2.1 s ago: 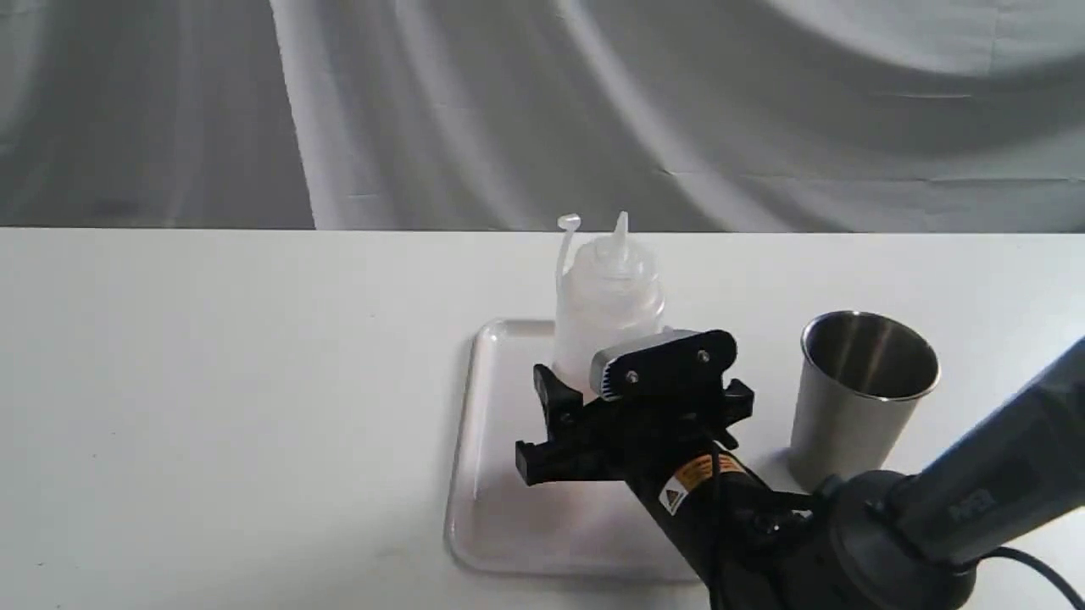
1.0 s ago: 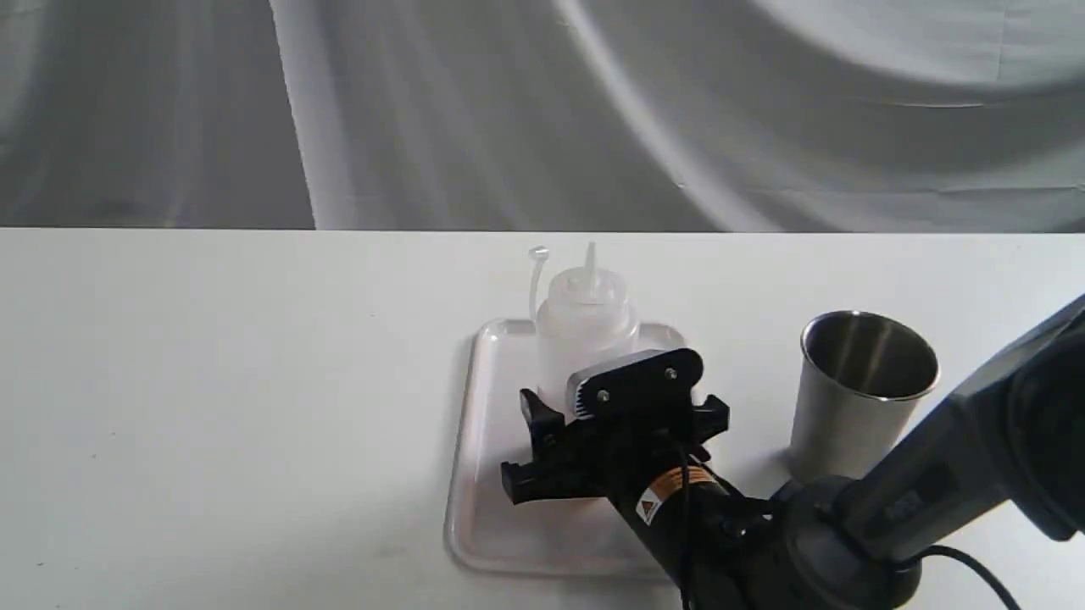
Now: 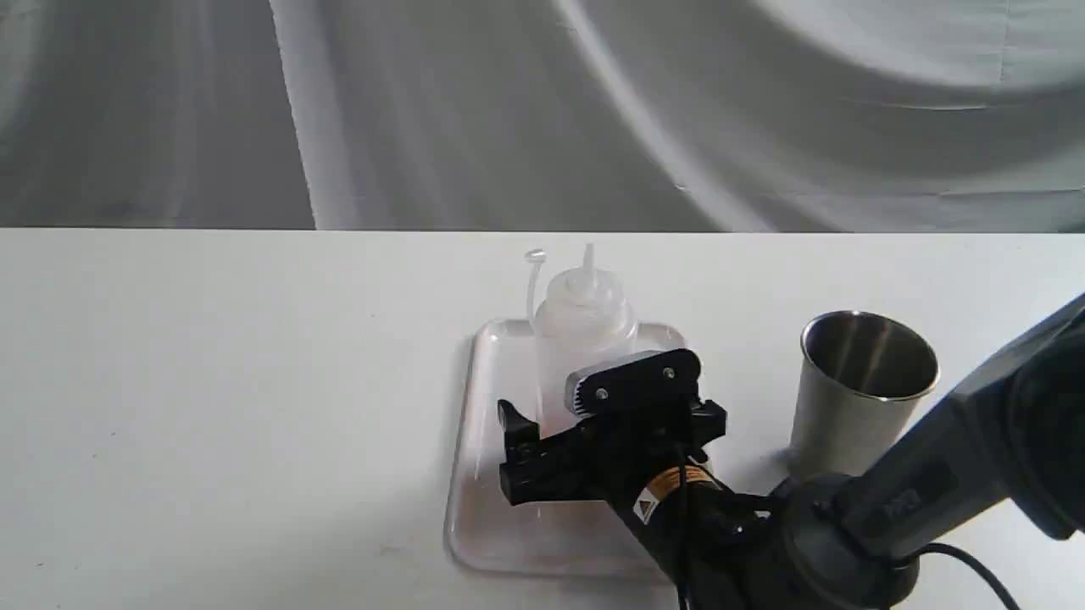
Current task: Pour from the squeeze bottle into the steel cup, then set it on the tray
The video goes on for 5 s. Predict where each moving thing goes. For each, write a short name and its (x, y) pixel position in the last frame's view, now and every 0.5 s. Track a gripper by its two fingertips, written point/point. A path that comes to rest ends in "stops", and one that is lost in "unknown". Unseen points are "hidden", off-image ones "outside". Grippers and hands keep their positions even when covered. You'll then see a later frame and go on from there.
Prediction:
robot's right gripper: (509, 411)/(626, 376) (509, 411)/(626, 376) (509, 412)/(626, 375) (511, 418)/(630, 379) (518, 416)/(645, 366) (539, 387)/(677, 323) (564, 323)/(721, 222) (735, 359)/(908, 219) (991, 456)/outside outside outside

